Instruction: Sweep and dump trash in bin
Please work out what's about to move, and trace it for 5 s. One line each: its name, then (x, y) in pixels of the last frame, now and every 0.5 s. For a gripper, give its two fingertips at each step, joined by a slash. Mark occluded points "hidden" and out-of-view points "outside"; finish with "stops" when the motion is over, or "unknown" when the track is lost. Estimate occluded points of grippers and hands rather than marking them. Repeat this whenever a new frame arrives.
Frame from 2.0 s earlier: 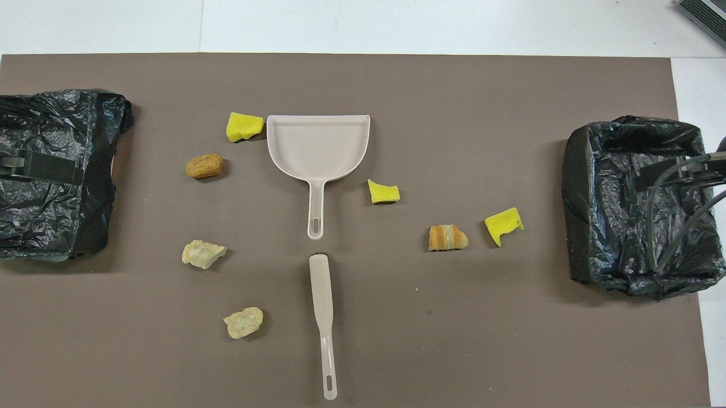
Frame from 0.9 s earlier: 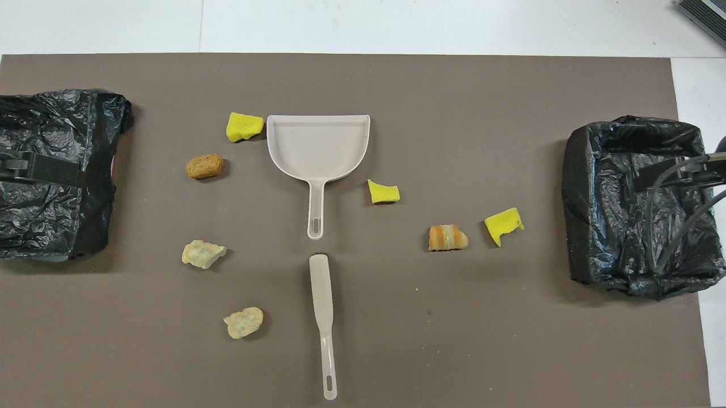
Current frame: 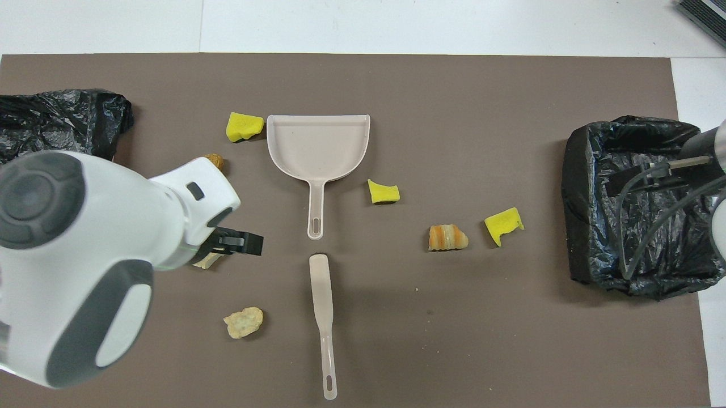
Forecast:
beige dustpan: (318, 155) (318, 155) (318, 155) (318, 155) (318, 155) (318, 155) (318, 155) (318, 155) (318, 155) (319, 152) (331, 141)
beige hand brush: (324, 322) (324, 322) (324, 322) (324, 322) (320, 321) (302, 315) (237, 290) (204, 309) (217, 337) (235, 350) (247, 345)
yellow sponge piece: (244, 126) (244, 126) (244, 126) (244, 126) (244, 126) (244, 126) (244, 126) (244, 126) (244, 126) (226, 130) (129, 152)
robot's left gripper: (245, 243)/(190, 237) (313, 295)/(265, 288) (340, 344)/(297, 335) (345, 361)/(304, 353) (330, 355)/(316, 353) (306, 345)/(293, 345) (249, 321)/(235, 323) (228, 335)/(215, 343) (248, 353)/(238, 365) (276, 351)/(272, 365) (289, 339)/(287, 353)
robot's right gripper: (668, 182)/(611, 189) (617, 177)/(564, 188) (502, 167)/(453, 174) (421, 171)/(375, 170) (368, 185)/(325, 181) (347, 198)/(307, 197) (344, 199)/(308, 199) (341, 198)/(311, 199) (327, 212)/(299, 215) (326, 207)/(311, 209) (344, 196)/(330, 198)

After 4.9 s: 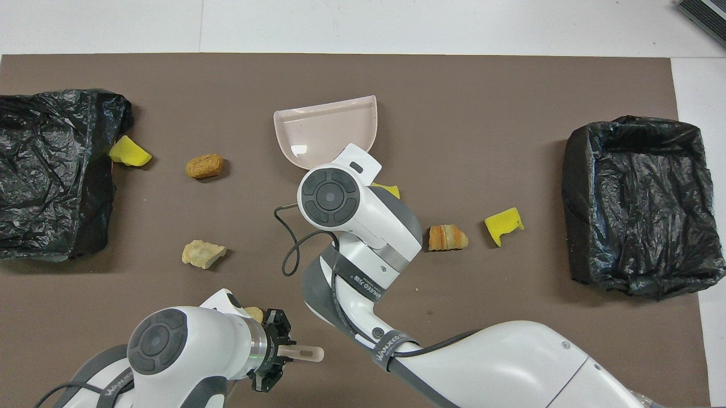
beige dustpan: (329, 142) (342, 143) (359, 168) (354, 190) (334, 198) (344, 208) stops
beige hand brush: (250, 349) (233, 315) (224, 276) (200, 242) (143, 208) (129, 196) (121, 192) (143, 197) (186, 199) (170, 178) (139, 153)
yellow sponge piece: (129, 152) (129, 152) (129, 152) (129, 152) (129, 152) (129, 152) (131, 152) (137, 150) (180, 150) (190, 152) (189, 153)
brown oval bread roll: (204, 167) (204, 167) (204, 167) (204, 167) (204, 167) (204, 167) (204, 167) (209, 167) (232, 168) stops
pale pastry piece: (203, 254) (203, 254) hidden hidden (201, 233) stops
pale pastry piece: (244, 322) (232, 294) (226, 258) (235, 252) stops
robot's left gripper: (291, 344)/(289, 358) (275, 305)/(272, 319) (263, 271)/(258, 283) (231, 263)/(219, 272) (156, 239)/(142, 242) (136, 228)/(122, 227) (120, 222)/(106, 221) (148, 229)/(135, 227) (205, 235)/(191, 234) (177, 217)/(163, 216) (130, 183)/(116, 181)
robot's right gripper: (341, 197)/(327, 199) (366, 188)/(351, 193) (422, 193)/(411, 204) (422, 198)/(418, 213) (395, 197)/(393, 212) (406, 204)/(405, 218) stops

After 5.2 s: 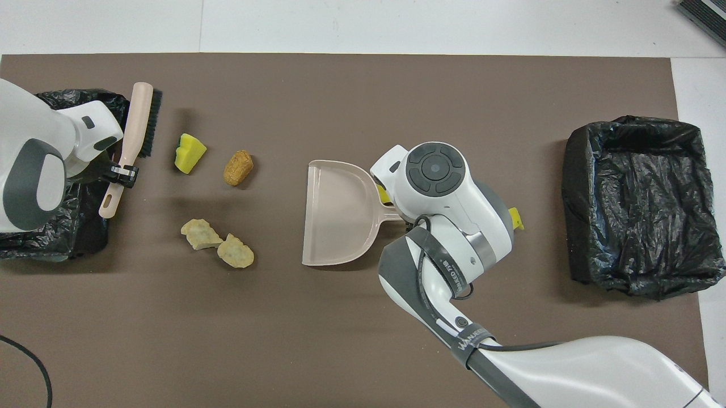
beige hand brush: (130, 146) (162, 164) (224, 190) (280, 217) (275, 229) (235, 240) (180, 242) (165, 249) (203, 259) (251, 254) (291, 238)
yellow sponge piece: (189, 153) (194, 157) (250, 182) (306, 208) (298, 218) (259, 226) (225, 224) (216, 220) (233, 214) (273, 204) (317, 197)
brown oval bread roll: (238, 168) (238, 168) (268, 186) (317, 225) (328, 232) (328, 231) (328, 231) (328, 231) (328, 232) (334, 231) (347, 230)
pale pastry piece: (201, 233) (201, 233) (201, 233) hidden hidden (201, 233) (201, 233) (201, 233) (227, 231) (273, 226) (312, 221)
pale pastry piece: (235, 252) (235, 252) (235, 252) (235, 252) hidden (235, 252) (235, 252) (235, 252) (246, 253) (259, 254) hidden
robot's left gripper: (128, 181)/(115, 179) (155, 196)/(144, 191) (216, 221)/(206, 216) (276, 254)/(266, 248) (272, 261)/(260, 258) (241, 282)/(228, 281) (190, 272)/(178, 275) (161, 272)/(148, 276) (222, 289)/(210, 294) (262, 281)/(251, 285) (305, 264)/(293, 267)

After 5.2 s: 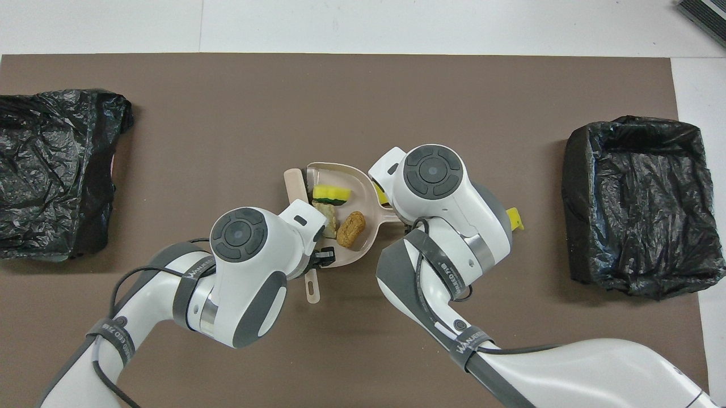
beige dustpan: (346, 214) (348, 214) (350, 214) (352, 218) (358, 224) (362, 225) (366, 225) (369, 218) (367, 228) (363, 237) (360, 237)
beige hand brush: (303, 233) (305, 238) (293, 249) (271, 268) (280, 264) (303, 267) (322, 276) (309, 314) (278, 305) (285, 296) (331, 293)
yellow sponge piece: (331, 195) (337, 188) (340, 184) (344, 187) (350, 194) (356, 193) (362, 192) (366, 184) (362, 195) (356, 204) (352, 204)
brown oval bread roll: (351, 229) (361, 229) (366, 228) (368, 231) (376, 237) (380, 238) (384, 237) (387, 231) (385, 240) (382, 247) (377, 248)
pale pastry piece: (324, 219) (332, 216) (333, 214) (338, 219) (346, 226) (354, 225) (361, 224) (364, 217) (362, 227) (358, 236) (354, 236)
pale pastry piece: hidden hidden hidden (296, 247) (298, 247) hidden hidden (297, 255) (299, 256) (307, 254) (325, 250)
robot's left gripper: (316, 262)/(304, 264) (340, 252)/(328, 253) (304, 278)/(292, 280) (283, 299)/(271, 304) (304, 285)/(293, 291) (341, 281)/(329, 285) (339, 309)/(326, 312) (324, 349)/(310, 351) (287, 337)/(274, 341) (293, 320)/(281, 324) (352, 329)/(340, 331)
robot's right gripper: (409, 208)/(409, 222) (411, 207)/(411, 221) (412, 207)/(412, 221) (417, 211)/(417, 225) (424, 213)/(425, 228) (427, 216)/(428, 230) (431, 212)/(432, 227) (436, 208)/(437, 223) (431, 216)/(433, 230) (427, 220)/(429, 234) (422, 221)/(424, 236)

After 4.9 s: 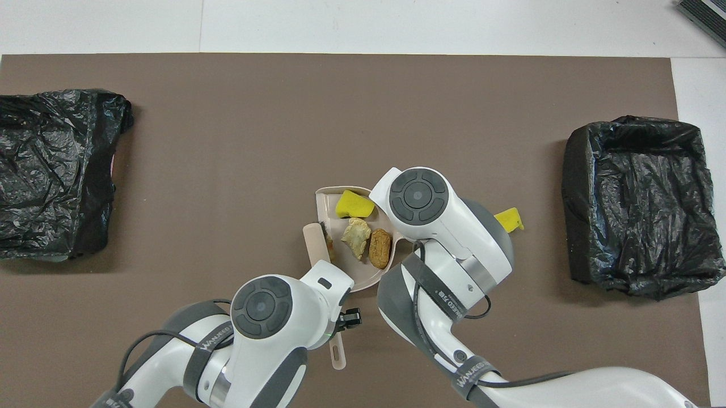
beige dustpan: (362, 238) (355, 234) (353, 229) (357, 201) (397, 184) (476, 171) (592, 172) (663, 177) (706, 192) (724, 204) (725, 204)
beige hand brush: (326, 292) (340, 299) (331, 326) (335, 363) (340, 367) (345, 371) (345, 360) stops
yellow sponge piece: (354, 204) (347, 202) (349, 196) (356, 167) (392, 147) (463, 132) (579, 133) (649, 138) (692, 155) (701, 168) (701, 169)
brown oval bread roll: (380, 248) (372, 247) (369, 243) (375, 218) (418, 200) (496, 185) (610, 190) (680, 194) (723, 207) (716, 217) (680, 232)
pale pastry piece: (356, 237) (350, 234) (349, 228) (355, 202) (394, 184) (470, 171) (584, 174) (652, 179) (695, 192) (687, 203) (646, 203)
pale pastry piece: (326, 249) (324, 250) (323, 241) (328, 215) (369, 203) (449, 195) (565, 197) (631, 204) (670, 215) (644, 238) (636, 252)
robot's left gripper: (338, 322)/(326, 325) (355, 327)/(342, 330) (346, 359)/(332, 362) (344, 396)/(331, 398) (346, 402)/(333, 404) (352, 405)/(339, 406) (354, 396)/(342, 398) (362, 337)/(317, 339) (288, 236)/(239, 234) (192, 191)/(136, 186) (126, 179)/(61, 175)
robot's right gripper: (425, 221)/(426, 235) (418, 222)/(419, 236) (418, 222)/(418, 237) (427, 198)/(426, 213) (475, 174)/(477, 190) (554, 153)/(558, 169) (674, 160)/(678, 176) outside outside outside outside

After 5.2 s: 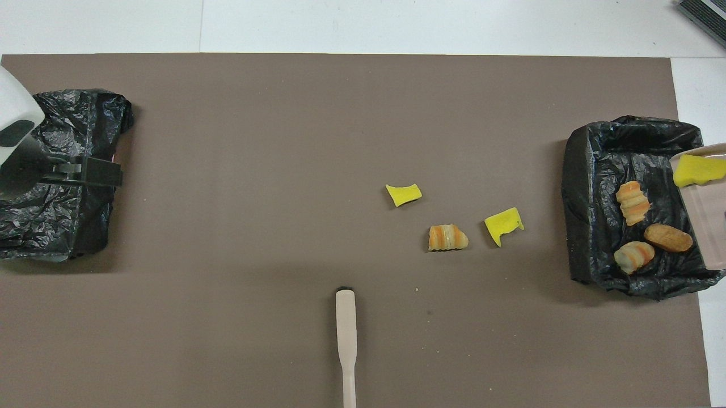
beige dustpan: (725, 204) (725, 195) (725, 189) (722, 191) (677, 189) (609, 181) (537, 176) (454, 177) (369, 180) (319, 173) (324, 168)
yellow sponge piece: (701, 170) (700, 170) (680, 170) (672, 170) hidden hidden (672, 170) stops
robot's left gripper: (115, 176)/(49, 174) (86, 186)/(19, 180) (68, 186)/outside (75, 181)/(6, 173) (73, 181)/(4, 173) (67, 181)/outside stops
robot's right gripper: outside outside outside outside outside (694, 213)/(685, 228) (596, 230)/(580, 240) (483, 241)/(466, 246) (370, 244)/(355, 247) (331, 229)/(316, 231) (344, 211)/(305, 213)

